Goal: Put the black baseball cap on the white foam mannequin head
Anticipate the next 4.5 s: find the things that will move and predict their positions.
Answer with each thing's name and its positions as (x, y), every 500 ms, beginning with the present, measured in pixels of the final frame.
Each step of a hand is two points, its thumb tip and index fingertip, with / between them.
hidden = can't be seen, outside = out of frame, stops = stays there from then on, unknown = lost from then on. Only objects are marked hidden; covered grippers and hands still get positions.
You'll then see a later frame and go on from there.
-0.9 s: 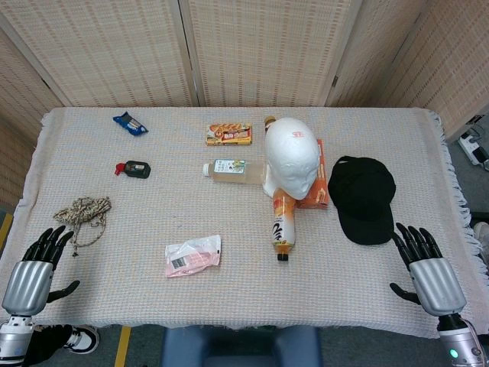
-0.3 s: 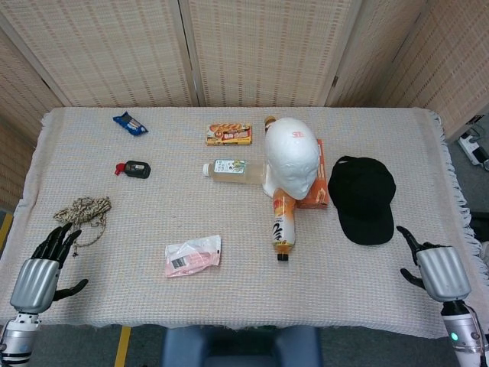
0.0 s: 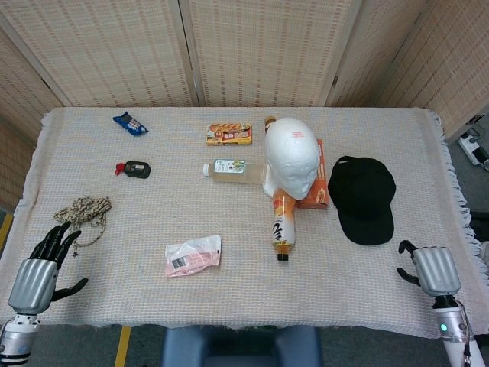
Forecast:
black baseball cap: (362, 198) (362, 198) (362, 198) (361, 196) (362, 185) (362, 179) (367, 162) (346, 120) (308, 113) (296, 139)
left robot hand: (87, 280)/(80, 232) (86, 280)/(78, 231) (81, 278)/(72, 229) (78, 273)/(69, 227) (75, 270)/(64, 225) (74, 270)/(63, 225) (73, 270)/(61, 225) (71, 269)/(58, 224) stops
right robot hand: (398, 269)/(400, 250) (384, 263)/(387, 243) (375, 250)/(381, 230) (372, 240)/(377, 223) (372, 226)/(378, 212) (379, 217)/(383, 205) (390, 197)/(394, 180) (371, 159)/(375, 139) (328, 151)/(332, 137) (316, 178)/(318, 167)

